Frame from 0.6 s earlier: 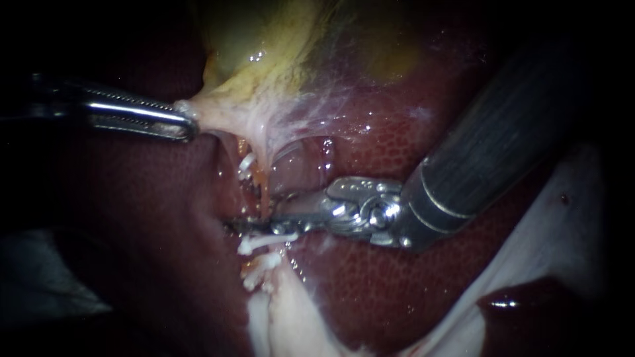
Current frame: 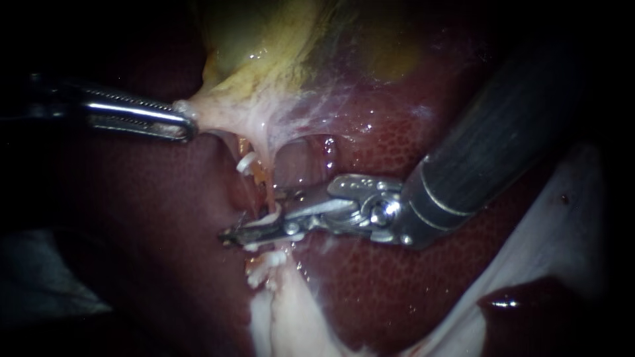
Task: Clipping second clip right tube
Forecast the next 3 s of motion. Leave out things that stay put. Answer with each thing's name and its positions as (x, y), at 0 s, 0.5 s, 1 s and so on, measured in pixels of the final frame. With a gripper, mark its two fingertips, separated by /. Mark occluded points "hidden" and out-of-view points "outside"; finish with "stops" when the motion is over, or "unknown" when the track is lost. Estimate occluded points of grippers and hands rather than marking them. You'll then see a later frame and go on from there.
white surgical clip: (256, 223) (279, 223) (282, 231) (271, 244) (259, 257) (256, 261) (254, 263)
right gripper: (219, 237)/(257, 197) (243, 246)/(265, 203) (246, 258)/(259, 215) (234, 273)/(242, 230) (222, 288)/(226, 246) (218, 284)/(219, 253) (216, 276)/(216, 259)

